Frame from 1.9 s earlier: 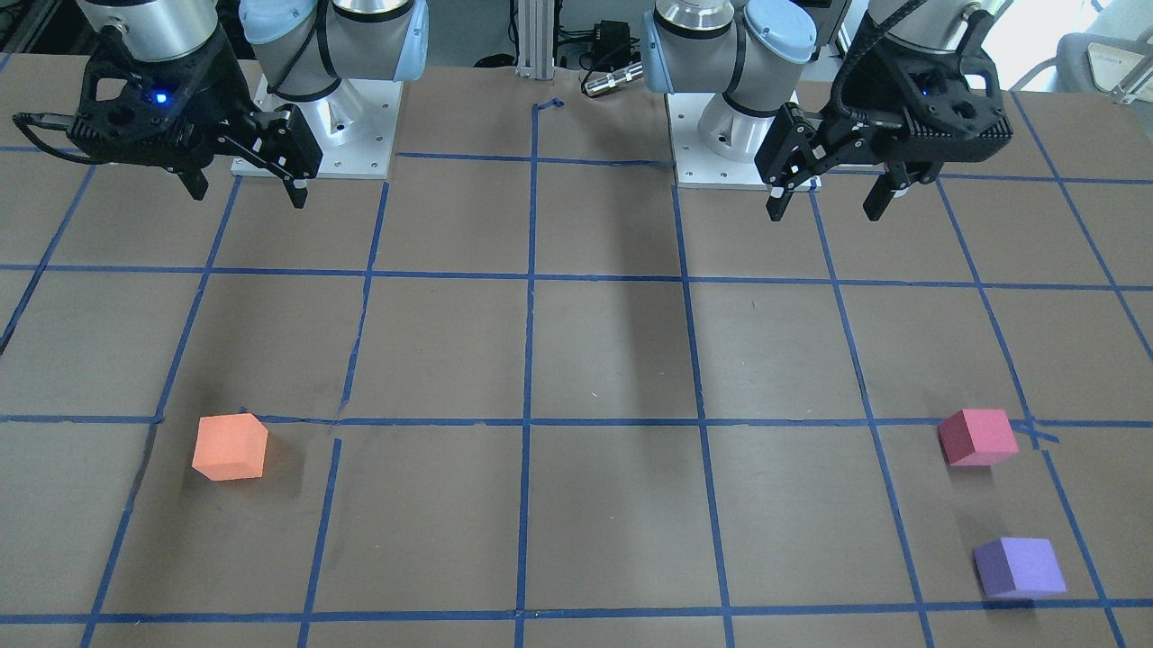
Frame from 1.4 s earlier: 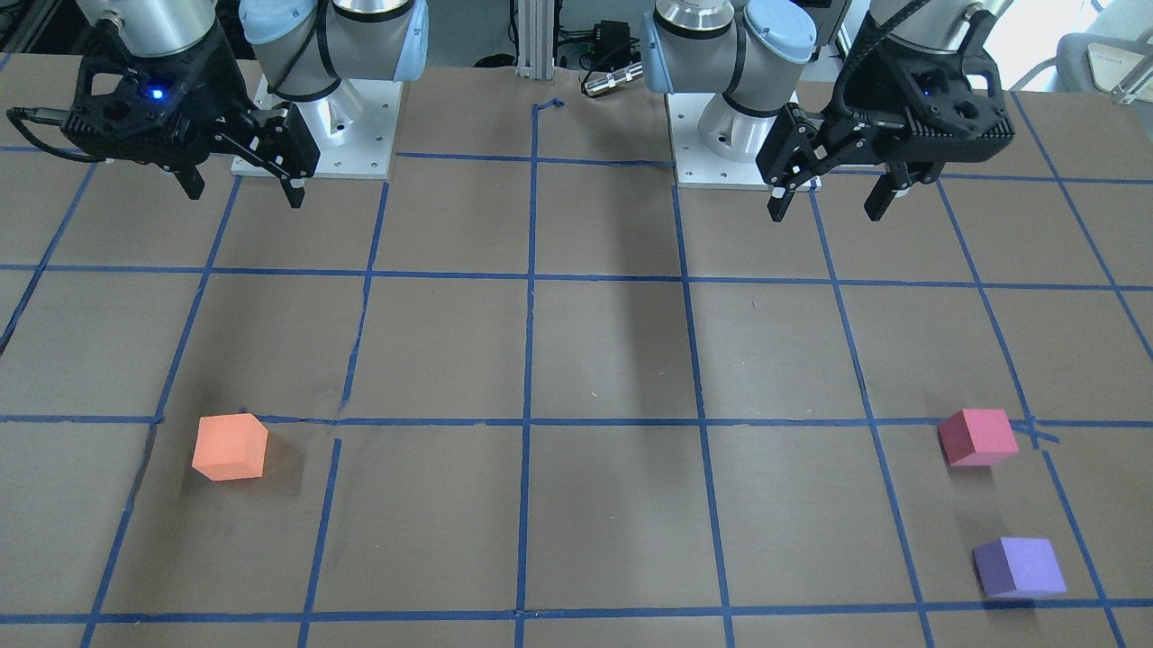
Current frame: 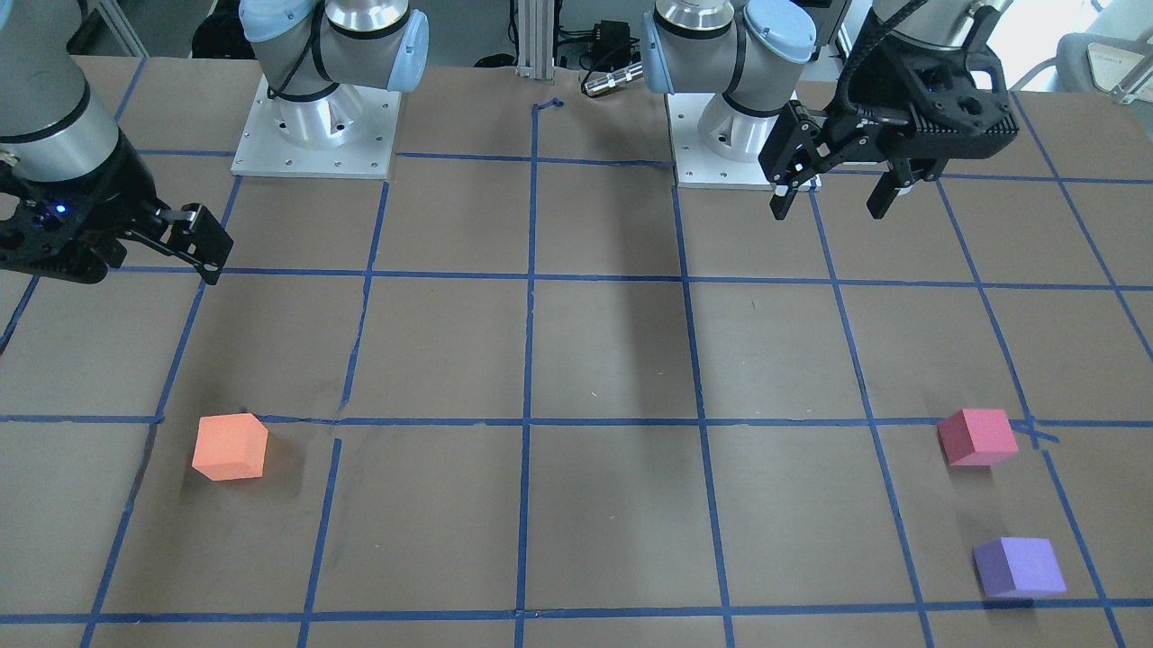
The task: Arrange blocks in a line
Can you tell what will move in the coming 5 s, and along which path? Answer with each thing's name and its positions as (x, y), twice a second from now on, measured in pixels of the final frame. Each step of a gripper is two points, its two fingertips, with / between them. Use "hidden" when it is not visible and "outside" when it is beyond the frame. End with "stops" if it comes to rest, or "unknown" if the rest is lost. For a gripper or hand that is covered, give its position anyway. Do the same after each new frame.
orange block: (231, 446) (231, 446) (231, 446) (231, 446) (231, 446) (223, 454) (211, 466) (302, 486) (400, 495) (471, 495) (542, 495)
robot's right gripper: (214, 278)/(125, 263) (191, 363)/(97, 361) (209, 452)/(121, 458) (238, 467)/(159, 474) (258, 458)/(183, 465) (266, 447)/(200, 453) (239, 462)/(192, 466) (310, 485)/(260, 487) (458, 502)/(411, 501) (566, 510)/(523, 509) (591, 493)/(550, 491)

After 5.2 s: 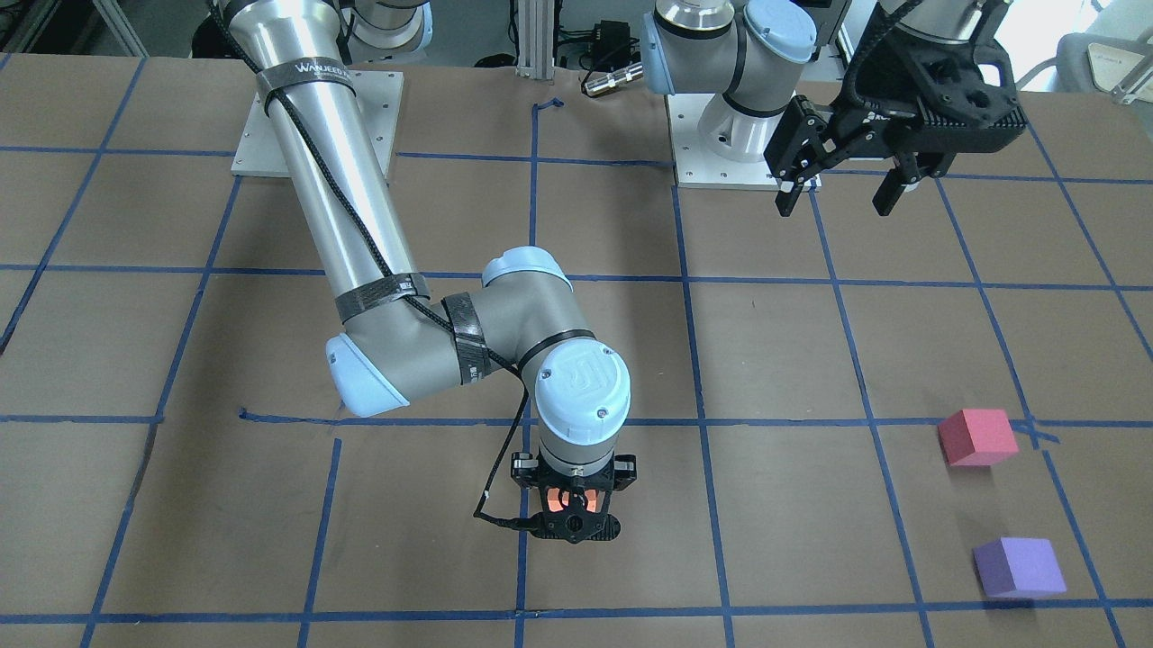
orange block: (573, 495) (571, 487) (569, 478) (568, 470) (568, 470) (568, 470) (568, 470) (568, 471) (568, 471) (595, 486) (695, 505)
robot's left gripper: (873, 211)/(785, 211) (875, 213)/(787, 214) (887, 249)/(798, 252) (873, 304)/(792, 314) (768, 399)/(689, 407) (669, 462)/(594, 466) (606, 485)/(533, 484) (603, 478)/(534, 478) (592, 473)/(533, 472) (591, 477)/(552, 477) (717, 516)/(674, 518)
robot's right gripper: (590, 485)/(549, 483) (587, 472)/(544, 468) (597, 462)/(527, 456) (493, 418)/(411, 407) (399, 341)/(312, 330) (365, 322)/(274, 314) (360, 320)/(269, 310) (325, 331)/(236, 321) (292, 330)/(202, 329) (303, 293)/(211, 294) (332, 285)/(242, 287)

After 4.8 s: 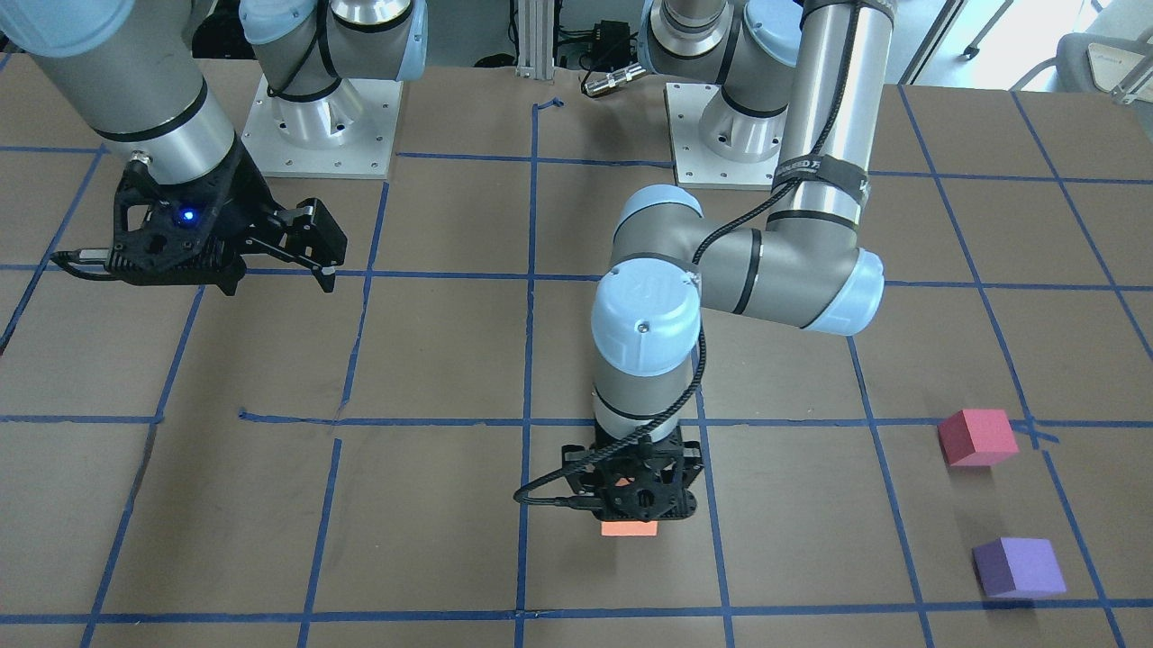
orange block: (629, 504) (797, 508) (955, 511) (981, 503) (1006, 496) stops
robot's left gripper: (643, 498)/(602, 499) (846, 526)/(802, 529) (979, 502)/(940, 506) (1026, 485)/(991, 489) (1036, 492)/(1000, 495) (1021, 495)/(986, 496) (1016, 498)/(981, 500) (1013, 501)/(979, 502) stops
robot's right gripper: (327, 286)/(237, 288) (331, 271)/(242, 272) (334, 241)/(244, 242) (345, 238)/(255, 241) (338, 243)/(246, 244) (326, 246)/(236, 243) stops

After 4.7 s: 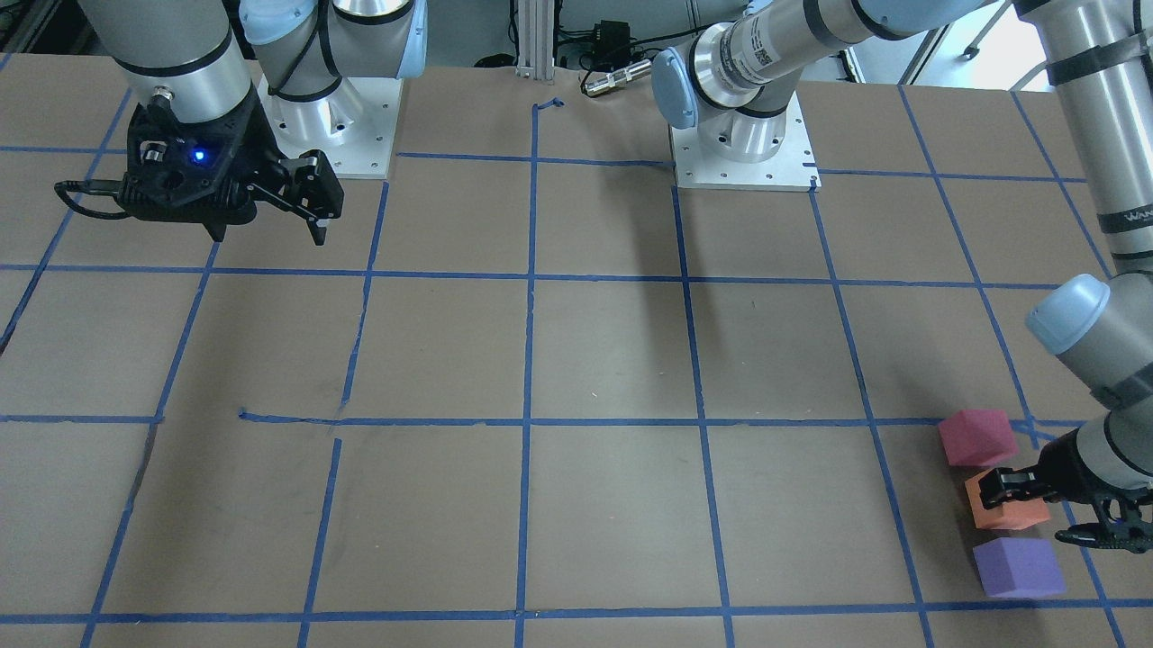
robot's left gripper: (1018, 502)/(984, 502) (1010, 508)/(977, 508) (1015, 511)/(974, 510) (1035, 512)/(971, 510) (1053, 470)/(983, 468) (1015, 379)/(936, 374) (887, 325)/(803, 331) (819, 275)/(728, 278) (811, 226)/(720, 226) (811, 210)/(720, 209) (811, 200)/(721, 200)
robot's right gripper: (319, 239)/(226, 236) (323, 247)/(232, 244) (317, 242)/(225, 238) (314, 237)/(221, 233) (303, 224)/(208, 218) (301, 227)/(206, 221) (307, 253)/(214, 248) (308, 256)/(214, 251) (308, 255)/(215, 250) (311, 271)/(220, 266) (310, 302)/(217, 298)

